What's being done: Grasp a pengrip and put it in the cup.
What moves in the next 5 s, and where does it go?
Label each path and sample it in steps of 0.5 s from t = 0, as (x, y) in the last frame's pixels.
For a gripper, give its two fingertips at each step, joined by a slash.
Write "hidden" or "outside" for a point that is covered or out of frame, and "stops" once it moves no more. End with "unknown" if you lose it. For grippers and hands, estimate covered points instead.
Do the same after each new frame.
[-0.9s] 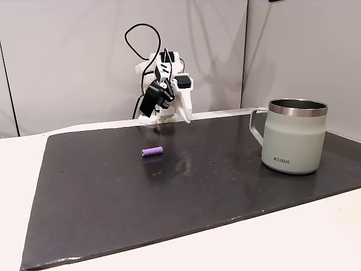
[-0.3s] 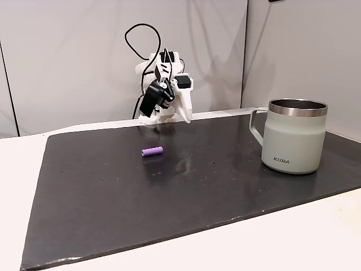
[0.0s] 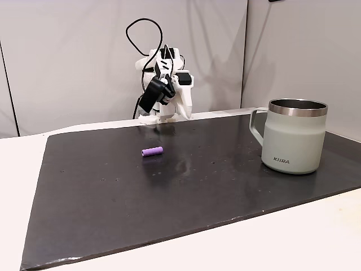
purple pen grip: (152, 151) (152, 151) (152, 151) (152, 151) (152, 151) (152, 150) (160, 126) (194, 75) (250, 74) (283, 80) hidden
white robot gripper: (189, 120)/(187, 118) (182, 117)/(177, 119) (169, 128)/(161, 127) (162, 138)/(154, 135) (155, 148)/(147, 144) (150, 153)/(144, 148) (158, 128)/(155, 124) (191, 76)/(188, 74) (248, 75)/(243, 75) (282, 81)/(276, 82) (308, 70)/(285, 90)

